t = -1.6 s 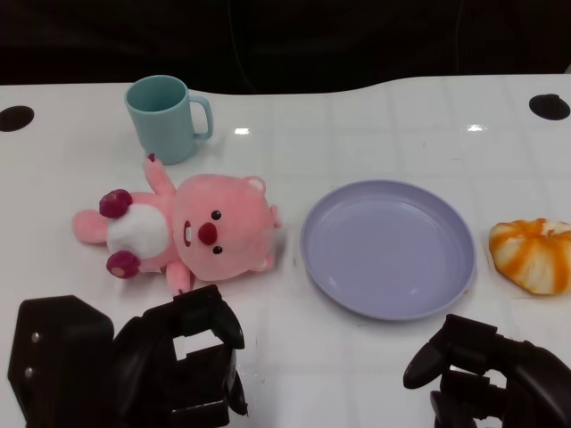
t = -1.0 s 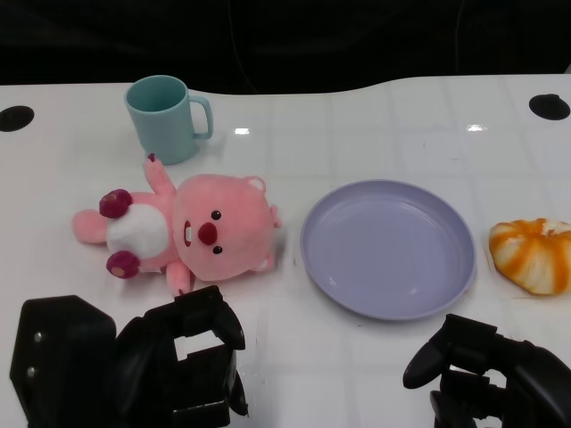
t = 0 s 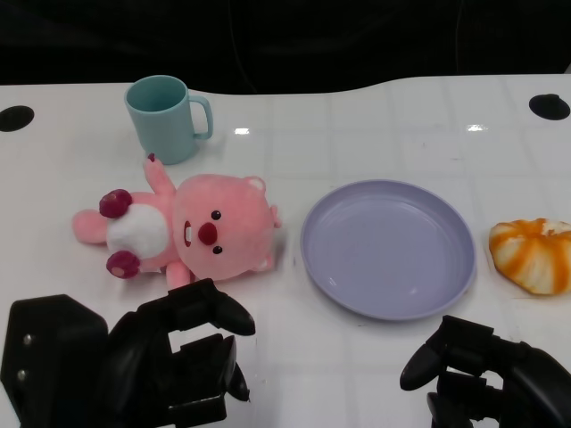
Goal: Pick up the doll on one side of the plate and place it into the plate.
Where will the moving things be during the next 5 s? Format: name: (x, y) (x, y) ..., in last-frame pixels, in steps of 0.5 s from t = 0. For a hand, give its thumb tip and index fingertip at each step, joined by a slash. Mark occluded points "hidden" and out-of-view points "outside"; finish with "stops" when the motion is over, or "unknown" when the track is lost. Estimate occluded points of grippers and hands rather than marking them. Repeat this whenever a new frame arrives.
pink plush doll: (186, 227) (186, 227) (186, 227) (186, 227) (186, 227) (186, 226) (185, 220) (183, 213) (182, 218) (184, 228) (188, 234)
left robot hand: (247, 399)/(252, 332) (230, 358)/(233, 273) (213, 317)/(213, 214) (194, 293)/(195, 183) (174, 280)/(178, 171) (166, 269)/(171, 175) (165, 257)/(172, 187) (163, 247)/(170, 189) (163, 250)/(170, 196) (164, 259)/(171, 204) (167, 263)/(174, 208)
right robot hand: (436, 426)/(403, 387) (436, 426)/(402, 386) (435, 426)/(401, 385) (435, 426)/(401, 386) (435, 426)/(401, 387) (435, 426)/(401, 389) (435, 426)/(401, 391) (435, 426)/(401, 396) stops

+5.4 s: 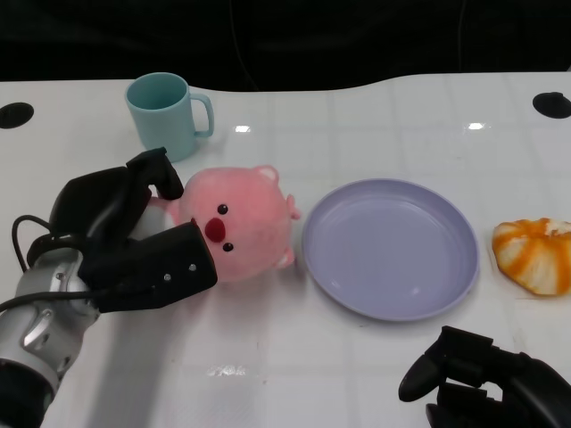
pink plush doll: (192, 226) (243, 215) (336, 195) (372, 208) (380, 235) (376, 240) stops
left robot hand: (170, 253)/(177, 196) (219, 241)/(227, 182) (307, 216)/(317, 159) (344, 227)/(352, 174) (349, 226)/(363, 174) (344, 218)/(372, 133) (333, 228)/(350, 131) (304, 281)/(319, 200) (276, 335)/(289, 269) (248, 389)/(250, 326) (236, 421)/(230, 353)
right robot hand: (436, 426)/(402, 398) (435, 426)/(401, 405) (435, 426)/(401, 407) (434, 426)/(400, 402) (434, 426)/(400, 403) (436, 426)/(402, 397) (428, 426)/(393, 394) (428, 426)/(393, 400) (427, 426)/(393, 407) (429, 426)/(394, 407) (439, 426)/(404, 399)

